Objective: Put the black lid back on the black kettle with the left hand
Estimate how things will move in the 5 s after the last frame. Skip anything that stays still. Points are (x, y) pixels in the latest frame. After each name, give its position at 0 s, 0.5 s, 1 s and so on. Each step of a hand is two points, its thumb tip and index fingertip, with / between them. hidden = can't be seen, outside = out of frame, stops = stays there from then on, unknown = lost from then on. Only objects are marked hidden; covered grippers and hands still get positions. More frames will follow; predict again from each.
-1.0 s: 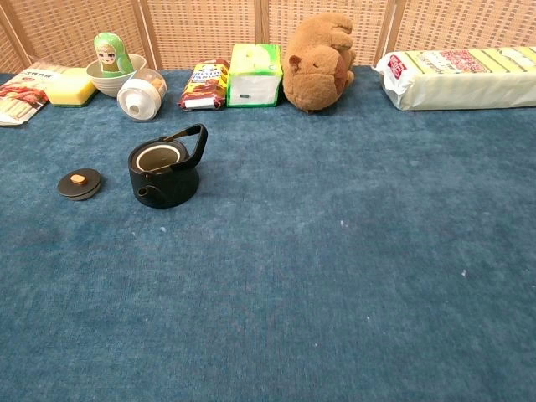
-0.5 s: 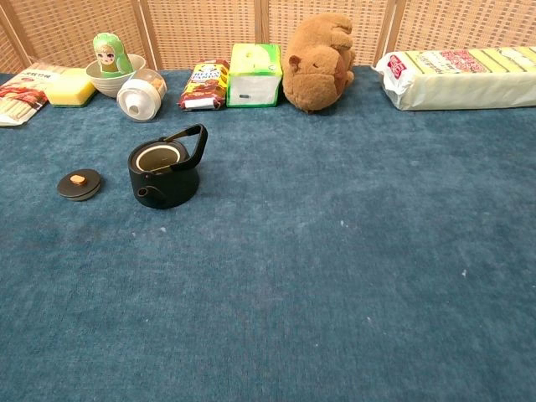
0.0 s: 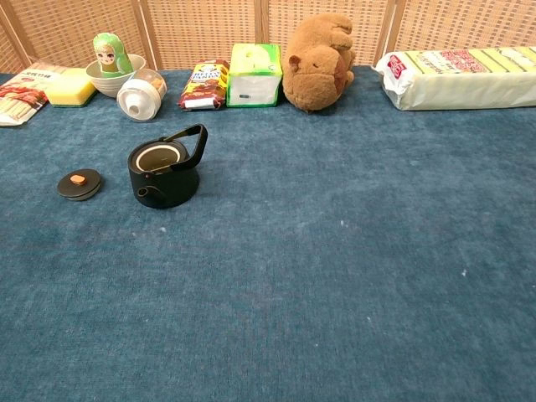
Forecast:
black kettle lid with orange knob: (80, 184) (80, 184) (80, 184) (80, 184) (80, 184) (79, 184) (76, 182) (72, 168) (94, 142) (139, 131) (154, 141)
left robot hand: outside outside (8, 194)/(48, 147) (39, 203)/(79, 158) (53, 203)/(91, 160) (63, 206)/(102, 165) (60, 198)/(96, 167) (57, 184)/(94, 154) (78, 159)/(118, 127) (122, 147)/(163, 116) (137, 158)/(176, 128)

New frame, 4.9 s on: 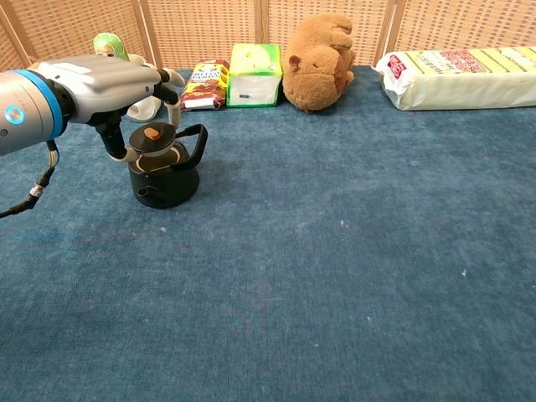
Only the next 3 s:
black kettle lid with orange knob: (152, 139) (159, 149) (159, 154) (158, 157) stops
left robot hand: (136, 156)/(175, 126) (144, 166)/(181, 137) (141, 167)/(177, 137) (133, 160)/(173, 121) (113, 140)/(162, 78) outside outside

